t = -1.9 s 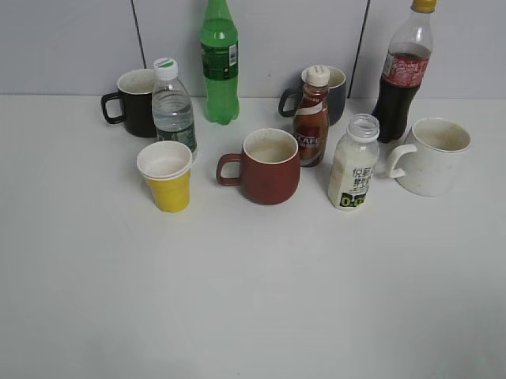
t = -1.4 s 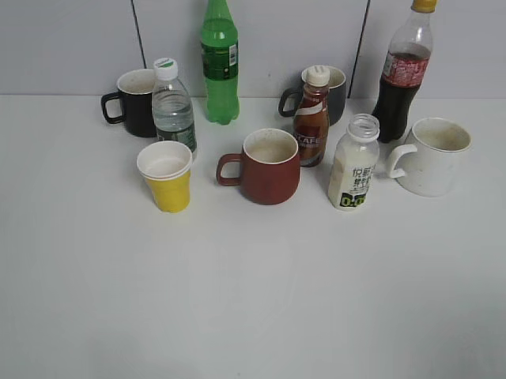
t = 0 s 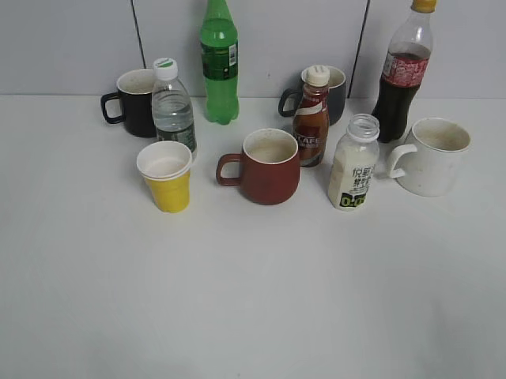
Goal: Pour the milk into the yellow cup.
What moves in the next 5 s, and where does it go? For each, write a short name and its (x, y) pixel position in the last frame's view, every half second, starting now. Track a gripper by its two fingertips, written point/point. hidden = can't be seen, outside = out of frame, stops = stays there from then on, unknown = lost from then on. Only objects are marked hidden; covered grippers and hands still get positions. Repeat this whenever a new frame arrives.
yellow paper cup: (166, 176) (166, 176) (166, 176) (166, 176) (166, 176) (166, 176) (174, 174) (174, 170) (168, 163) (167, 158) (174, 157)
robot's left gripper: outside outside (5, 95)/(25, 97) (66, 192)/(94, 203) (121, 185)/(147, 206) (147, 177)/(171, 198) (179, 165)/(202, 187) (185, 162)/(206, 179) (183, 158)/(201, 172) (177, 150)/(196, 165) (178, 151)/(197, 166)
robot's right gripper: outside outside (422, 77)/(467, 66) (374, 168)/(410, 154) (364, 176)/(398, 162) (356, 184)/(388, 170) (357, 182)/(389, 169) (356, 180)/(389, 167) (341, 180)/(380, 165) (329, 180)/(364, 167) (329, 178)/(354, 169)

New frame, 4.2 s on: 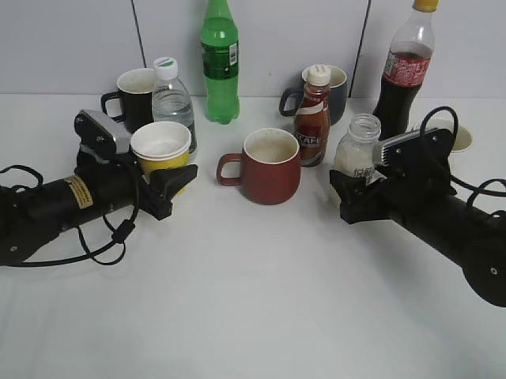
yellow paper cup: (164, 159) (170, 157) (177, 156) (194, 156) (224, 156) (253, 156) (273, 159) (276, 165) (279, 172) (278, 177) (278, 177)
open milk bottle: (356, 163) (355, 158) (353, 152) (348, 141) (338, 121) (327, 101) (321, 90) (321, 91) stops
robot's left gripper: (178, 155)/(197, 170) (177, 150)/(196, 165) (183, 155)/(201, 172) (207, 144)/(225, 162) (251, 158)/(269, 179) (276, 153)/(295, 174) (286, 155)/(305, 178) (292, 164)/(309, 189) (295, 169)/(311, 195) (295, 172)/(310, 198) (295, 174)/(310, 200)
robot's right gripper: (333, 177)/(371, 162) (328, 180)/(361, 168) (329, 178)/(354, 169) (324, 138)/(350, 121) (305, 112)/(323, 81) (306, 105)/(317, 69) (308, 103)/(314, 66) (312, 97)/(317, 61) stops

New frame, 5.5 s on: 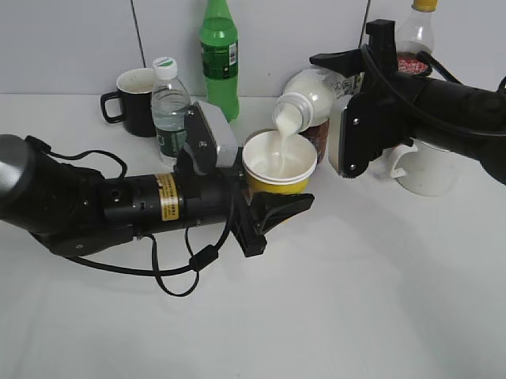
yellow paper cup: (278, 177) (278, 177) (271, 171) (250, 153) (191, 141) (150, 159) (155, 177) (163, 179) stops
open milk bottle: (322, 94) (322, 94) (324, 86) (329, 64) (350, 77) (364, 122) (362, 146) (361, 149) (358, 153) (355, 157) (353, 160)
robot's left gripper: (295, 174)/(310, 200) (295, 174)/(310, 200) (295, 174)/(310, 201) (288, 161)/(305, 185) (207, 138)/(226, 155) (160, 156)/(181, 169) (169, 172)/(188, 184) (178, 179)/(196, 191) (172, 180)/(197, 199) (165, 193)/(191, 211) (145, 194)/(173, 211)
robot's right gripper: (315, 96)/(315, 60) (315, 95)/(315, 60) (314, 95)/(316, 59) (310, 89)/(323, 53) (331, 89)/(358, 70) (340, 154)/(367, 144) (333, 176)/(359, 166) (333, 168)/(360, 158) (333, 169)/(359, 159) (327, 180)/(352, 171) (327, 181)/(359, 170)

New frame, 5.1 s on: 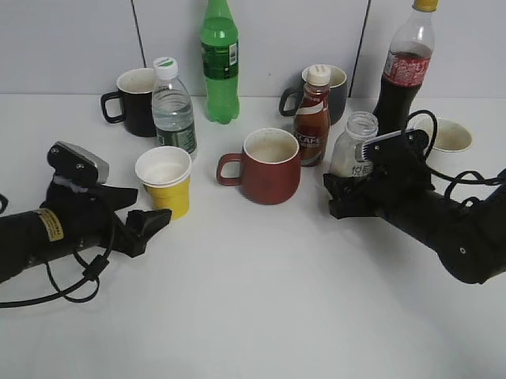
robot's left gripper: (142, 196)/(170, 214) (112, 185)/(144, 202) (86, 202)/(127, 214) outside/(8, 201) outside stops
robot's right gripper: (328, 180)/(361, 169) (342, 192)/(376, 180) (373, 201)/(412, 190) (416, 206)/(463, 187) outside outside stops

